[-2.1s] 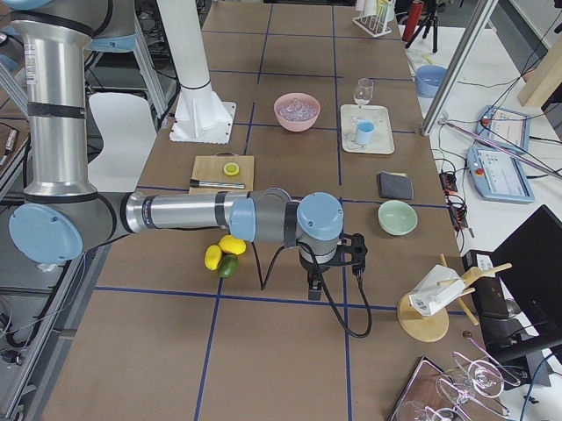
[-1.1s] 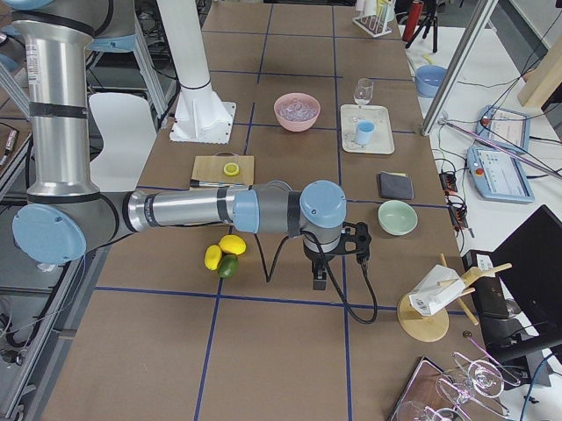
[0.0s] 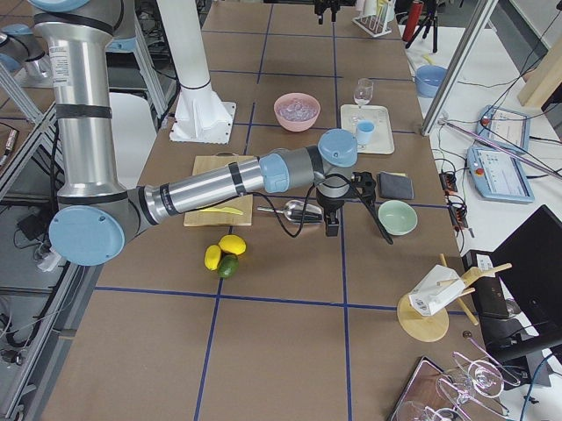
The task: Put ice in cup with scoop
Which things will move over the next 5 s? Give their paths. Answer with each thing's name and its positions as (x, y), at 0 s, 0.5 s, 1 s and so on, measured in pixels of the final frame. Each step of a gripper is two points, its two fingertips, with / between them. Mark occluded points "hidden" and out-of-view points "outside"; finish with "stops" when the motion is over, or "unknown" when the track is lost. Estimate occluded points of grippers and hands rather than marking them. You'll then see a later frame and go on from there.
metal scoop: (298, 211) (298, 211) (298, 211) (298, 211) (298, 211) (298, 211) (298, 211) (298, 209) (304, 197) (319, 171) (333, 147)
robot's left gripper: (332, 23)/(320, 26) (320, 45)/(305, 45) (312, 58)/(295, 56) (314, 62)/(295, 60) (315, 65)/(297, 63) (315, 65)/(297, 63) stops
robot's right gripper: (326, 206)/(329, 233) (323, 191)/(323, 215) (303, 183)/(300, 205) (285, 184)/(280, 204) (275, 197)/(272, 216) (274, 204)/(272, 223) (274, 205)/(273, 219) (273, 207)/(273, 216) (276, 198)/(276, 203) (292, 169)/(292, 174) (310, 147)/(310, 151)

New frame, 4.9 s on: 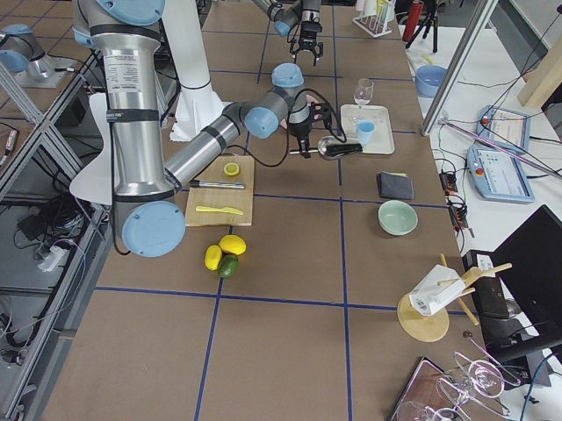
metal scoop: (333, 148) (332, 139) (332, 129) (324, 125) (311, 125) (305, 121) (301, 116) (299, 113) (296, 111) stops
robot's left gripper: (312, 68)/(294, 66) (309, 71)/(291, 68) (309, 71)/(291, 69) (309, 75)/(291, 72) (307, 86)/(289, 84) (306, 95)/(288, 94) (304, 100)/(286, 98) stops
robot's right gripper: (308, 151)/(309, 155) (313, 133)/(314, 137) (316, 137)/(319, 139) (308, 138)/(313, 139) (299, 134)/(304, 135) (290, 132)/(295, 132) (291, 124)/(296, 125) (293, 121)/(299, 121) (292, 117)/(297, 117) stops

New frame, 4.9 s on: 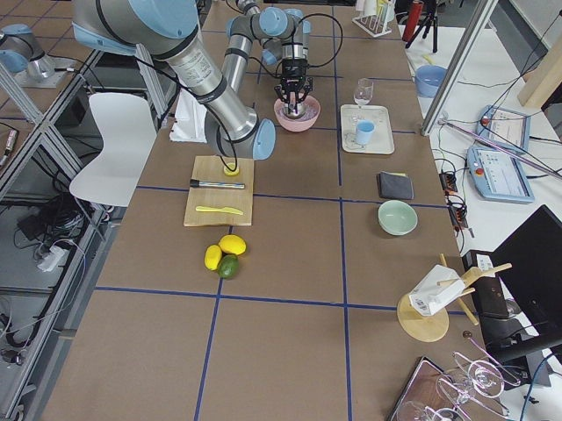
robot's right gripper: (290, 115)/(295, 115) (289, 115)/(295, 115) (289, 115)/(294, 115) (290, 116)/(295, 116) (291, 119)/(296, 119) (291, 124)/(296, 124) (292, 131)/(297, 130) (296, 131)/(300, 131) stops

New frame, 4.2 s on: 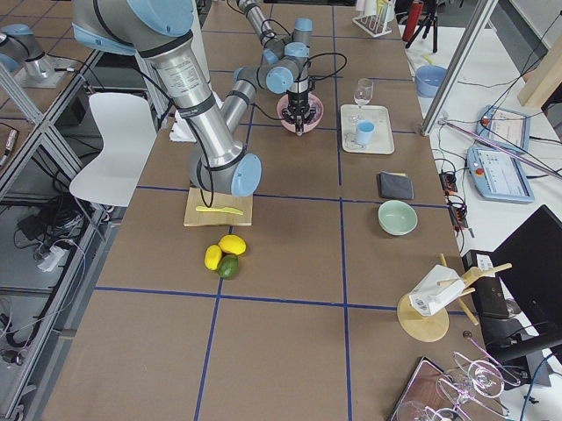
metal scoop: (299, 118) (300, 117) (301, 116) (301, 115) (305, 111) (312, 107) (325, 105) (339, 110) (348, 116) (351, 117) (353, 118)
robot's left gripper: (305, 101)/(287, 99) (306, 101)/(287, 99) (306, 101)/(288, 99) (306, 101)/(288, 99) (310, 98)/(292, 97) (322, 88)/(304, 89) (337, 74)/(320, 78) (356, 45)/(341, 53) (355, 24)/(343, 33) (351, 14)/(341, 23) (351, 12)/(341, 22)
robot's right gripper: (297, 131)/(302, 131) (296, 132)/(301, 132) (295, 133)/(300, 133) (297, 132)/(302, 132) (300, 127)/(305, 128) (305, 120)/(310, 120) (314, 116)/(319, 117) (325, 125)/(330, 127) (328, 132)/(333, 134) (337, 126)/(341, 129) (337, 126)/(341, 129)

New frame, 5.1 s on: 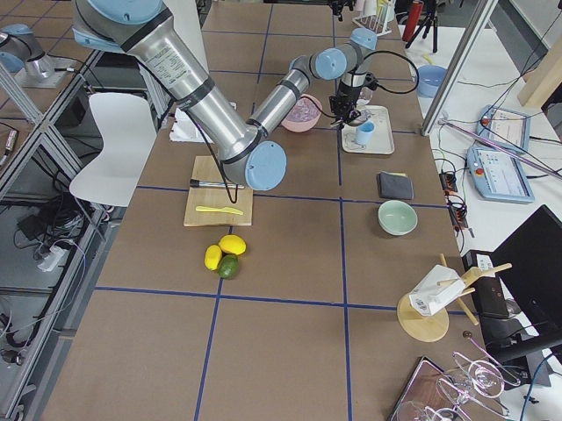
metal scoop: (354, 118) (353, 120) (352, 122) (351, 122) (351, 120) (350, 117) (350, 115) (351, 116) (356, 125) (357, 148) (345, 171)
robot's right gripper: (336, 126)/(340, 129) (327, 123)/(330, 126) (331, 125)/(335, 128) (335, 125)/(339, 128) (338, 121)/(341, 124) (335, 117)/(338, 120) (334, 116)/(337, 118) (335, 113)/(338, 116) (335, 125)/(338, 128) (334, 152)/(337, 155) (323, 179)/(325, 183)

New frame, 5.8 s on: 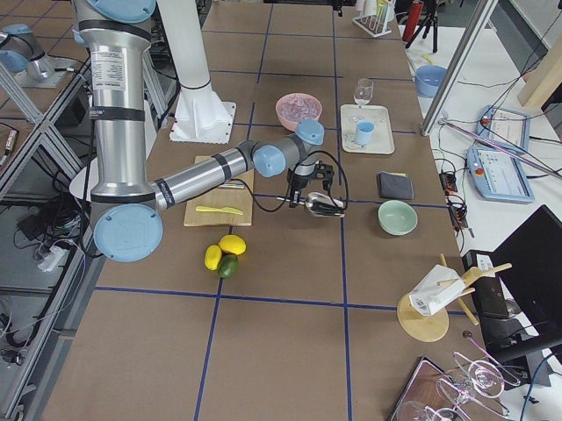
metal scoop: (319, 204) (302, 210) (300, 212) (299, 214) (299, 215) (299, 215) hidden hidden hidden hidden (299, 215)
robot's left gripper: (350, 7)/(340, 17) (350, 7)/(340, 17) (350, 7)/(340, 17) (350, 7)/(340, 17) (349, 7)/(339, 17) (343, 8)/(334, 17) (333, 0)/(327, 9) outside stops
robot's right gripper: (291, 202)/(291, 207) (277, 206)/(276, 211) (274, 211)/(273, 215) (275, 204)/(273, 219) (295, 196)/(293, 215) (324, 189)/(323, 208) (323, 205)/(327, 228) (312, 235)/(318, 262) (308, 255)/(315, 284) (307, 261)/(312, 290) (307, 267)/(311, 298)

